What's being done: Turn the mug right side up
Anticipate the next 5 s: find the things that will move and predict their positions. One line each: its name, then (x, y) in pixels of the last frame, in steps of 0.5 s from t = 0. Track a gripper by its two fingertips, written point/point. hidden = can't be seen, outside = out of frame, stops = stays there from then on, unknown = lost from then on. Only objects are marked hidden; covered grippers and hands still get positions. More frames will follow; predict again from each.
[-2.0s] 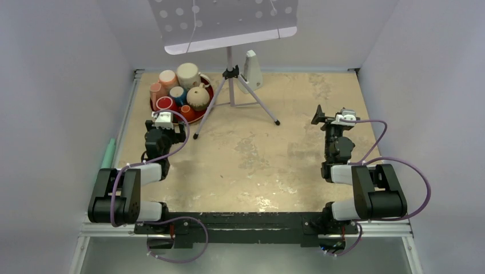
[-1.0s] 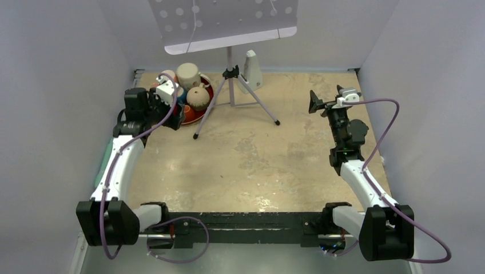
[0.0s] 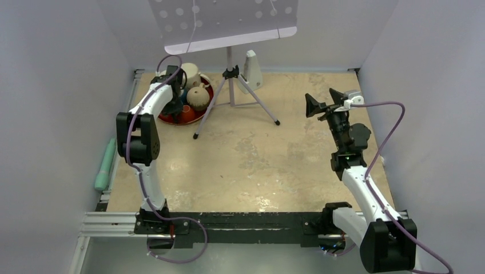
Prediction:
red mug: (167, 107) (167, 107) (167, 107) (171, 109) (175, 111) (176, 112) (176, 112) (176, 114) (175, 115) (175, 116) (169, 122)
robot's left gripper: (167, 116)/(174, 115) (166, 117)/(172, 115) (167, 117)/(170, 116) (161, 117)/(163, 116) (167, 119)/(169, 118) (167, 125)/(169, 124) (166, 125)/(171, 123) (154, 115)/(167, 114) (169, 99)/(182, 107) (170, 102)/(172, 103) (163, 108)/(164, 109)
robot's right gripper: (307, 93)/(329, 88) (310, 96)/(333, 92) (314, 97)/(338, 93) (285, 104)/(306, 96) (280, 104)/(300, 96) (281, 105)/(301, 97) (281, 106)/(301, 98) (281, 107)/(301, 99) (281, 107)/(301, 100) (284, 106)/(305, 99) (285, 106)/(307, 99)

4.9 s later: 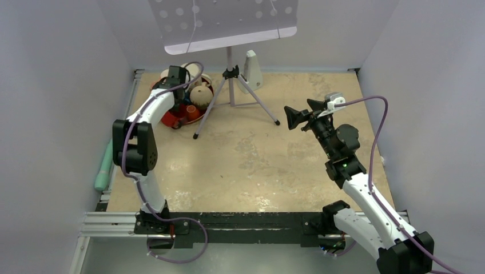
red mug: (171, 119) (155, 145) (148, 167) stops
tall salmon mug with white interior: hidden (158, 95) (158, 95) (158, 95) (158, 95) (160, 95) (160, 95) (161, 103) (165, 114) (174, 118) (180, 119)
robot's left gripper: (165, 106)/(166, 107) (142, 142)/(144, 142) (142, 163)/(144, 163) (128, 154)/(148, 161) (139, 105)/(156, 112) (143, 100)/(156, 105) (154, 99)/(156, 100) (154, 109)/(157, 108) (159, 120)/(162, 119) (170, 128)/(172, 127) (177, 131)/(178, 129)
robot's right gripper: (285, 106)/(307, 99) (282, 109)/(302, 100) (277, 110)/(297, 100) (276, 108)/(296, 98) (275, 109)/(295, 98) (278, 104)/(298, 95) (278, 97)/(299, 89) (278, 98)/(300, 90) (246, 104)/(263, 96) (204, 122)/(214, 118) (190, 125)/(197, 127)

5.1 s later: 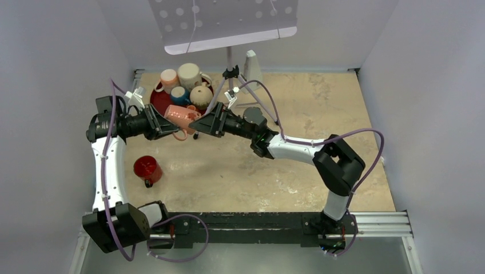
tall salmon mug with white interior: (182, 119) (188, 123) (199, 133) hidden hidden hidden hidden (189, 184) stops
blue mug: (178, 95) (178, 95) (178, 95) (178, 95) (178, 95) (178, 95) (178, 95) (178, 95) (178, 95) (176, 96) (169, 99)
robot's left gripper: (178, 128)/(179, 127) (182, 132)/(184, 131) (164, 136)/(179, 132) (147, 138)/(166, 133) (144, 139)/(163, 135) (139, 133)/(160, 132) (149, 103)/(163, 105) (167, 96)/(183, 100) (168, 91)/(186, 95) (166, 89)/(182, 98) (158, 95)/(173, 106)
robot's right gripper: (189, 125)/(196, 128) (185, 122)/(185, 122) (203, 126)/(204, 126) (191, 194)/(191, 192) (193, 195)/(193, 192) (184, 199)/(190, 175) (189, 169)/(206, 147) (212, 157)/(232, 142) (209, 159)/(228, 144) stops

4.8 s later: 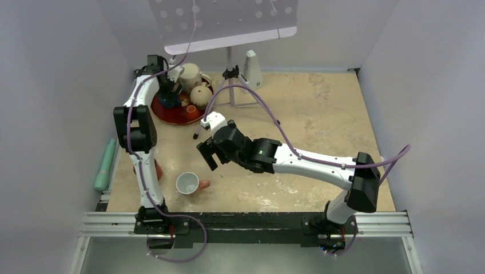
blue mug: (169, 99) (168, 100) (169, 101) (168, 102) (163, 105) (159, 112) (184, 127) (191, 127) hidden (235, 177) (235, 177)
robot's left gripper: (158, 94)/(174, 103) (174, 88)/(175, 105) (184, 98)/(178, 111) (178, 106)/(178, 107) (177, 104)/(176, 106) (171, 105)/(172, 106) (190, 110)/(191, 110) (197, 111)/(198, 111) (186, 107)/(199, 107) (157, 116)/(175, 120) (146, 93)/(158, 100)
robot's right gripper: (207, 156)/(226, 140) (208, 158)/(227, 141) (209, 159)/(227, 143) (210, 158)/(228, 142) (207, 154)/(226, 139) (205, 149)/(223, 137) (196, 135)/(210, 129) (191, 132)/(198, 128) (204, 129)/(204, 129) (226, 179)/(227, 179) (224, 186)/(229, 182)

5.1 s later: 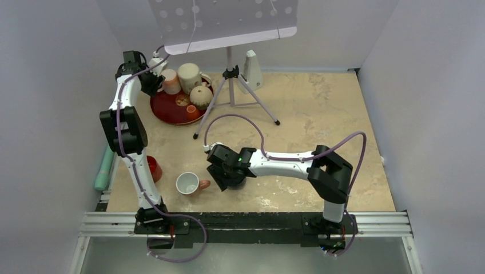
pink and white mug: (169, 80) (171, 82) (176, 93) (177, 95) (177, 98) (168, 101) (173, 102) (180, 108) (204, 115) (260, 144) (284, 179)
robot's left gripper: (146, 86)/(156, 93) (152, 79)/(162, 91) (163, 95)/(166, 100) (165, 99)/(169, 104) (166, 104)/(167, 105) (160, 114)/(162, 113) (170, 118)/(171, 117) (180, 127)/(182, 126) (172, 129)/(184, 128) (166, 121)/(184, 126) (176, 107)/(192, 115)
robot's right gripper: (221, 186)/(231, 179) (216, 180)/(229, 170) (215, 178)/(228, 168) (217, 175)/(230, 165) (217, 171)/(231, 161) (199, 145)/(215, 138) (188, 115)/(202, 116) (177, 109)/(182, 110) (197, 114)/(199, 114) (257, 147)/(259, 146) (272, 184)/(274, 184)

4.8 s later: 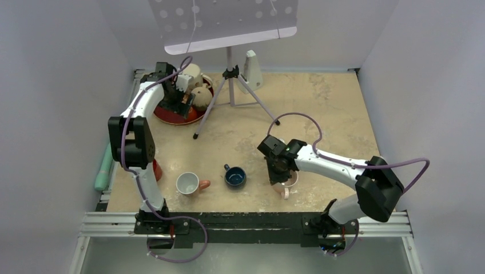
small orange cup: (189, 113) (189, 115) (181, 116) (174, 116) (171, 115) (173, 112) (186, 111) (199, 114) (213, 115) (269, 139) (305, 164)
robot's left gripper: (170, 110)/(187, 117) (180, 107)/(194, 113) (177, 111)/(187, 115) (167, 113)/(179, 116) (168, 114)/(179, 117) (168, 110)/(181, 112) (180, 109)/(190, 111) (194, 113)/(199, 120) (194, 113)/(202, 125) (180, 117)/(195, 126) (173, 118)/(190, 125)
robot's right gripper: (273, 183)/(275, 183) (266, 185)/(276, 184) (262, 181)/(274, 179) (262, 180)/(274, 178) (256, 172)/(273, 170) (236, 151)/(253, 147) (205, 122)/(213, 119) (200, 114)/(204, 116) (201, 117)/(202, 117) (270, 135)/(271, 135) (302, 163)/(303, 163)

